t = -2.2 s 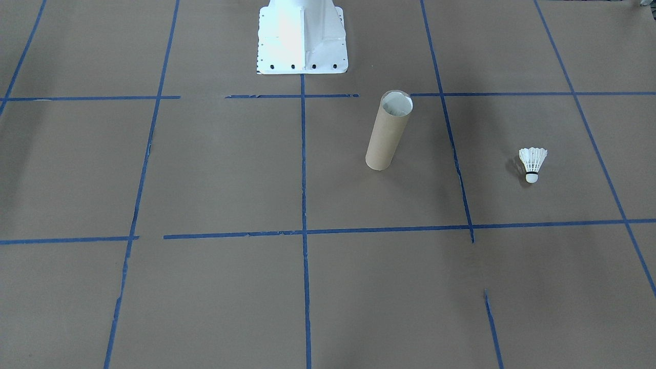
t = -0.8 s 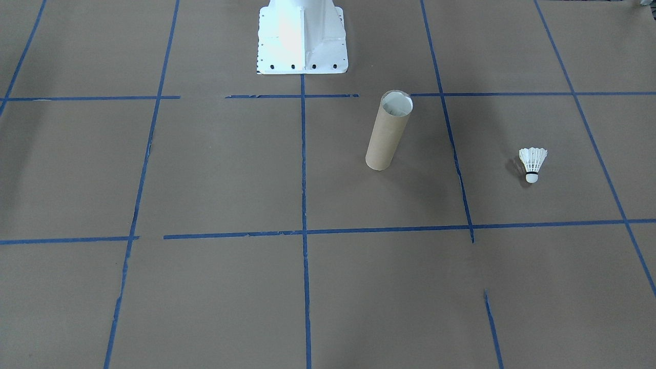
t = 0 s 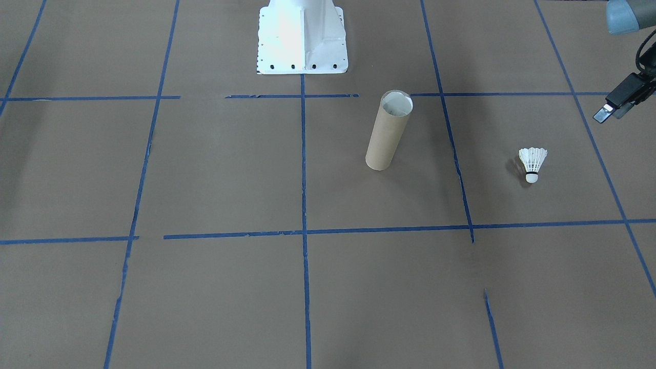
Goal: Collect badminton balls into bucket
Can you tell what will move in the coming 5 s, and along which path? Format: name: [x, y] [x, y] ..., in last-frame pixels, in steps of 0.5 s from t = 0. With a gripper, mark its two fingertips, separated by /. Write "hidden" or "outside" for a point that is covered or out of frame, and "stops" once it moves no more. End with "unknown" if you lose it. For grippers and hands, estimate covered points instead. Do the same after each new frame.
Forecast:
white badminton shuttlecock: [532, 163] [532, 163] [532, 163] [532, 163] [532, 163] [532, 163] [531, 160] [527, 146] [520, 123] [513, 100] [481, 89]
black robot gripper: [598, 121]/[602, 111] [577, 131]/[578, 120] [557, 142]/[555, 129] [548, 152]/[542, 138] [542, 161]/[534, 146] [539, 166]/[532, 150] [534, 162]/[531, 154] [526, 147]/[526, 143] [516, 124]/[516, 119] [505, 101]/[506, 96] [470, 88]/[472, 85]

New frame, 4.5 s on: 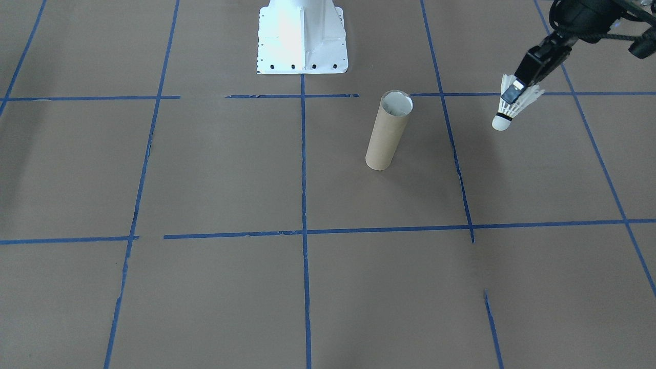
white badminton shuttlecock: [515, 100] [482, 89] [450, 78] [423, 72] [416, 89] [413, 85] [411, 81] [409, 81] [407, 82] [404, 86] [401, 93]
black robot gripper: [506, 101]/[507, 96] [472, 89]/[473, 85] [437, 76]/[439, 74] [407, 69]/[411, 69] [400, 83]/[404, 82] [400, 80]/[404, 79] [400, 77]/[404, 76] [398, 78]/[402, 77] [396, 79]/[400, 78] [402, 84]/[416, 85] [413, 91]/[443, 98]

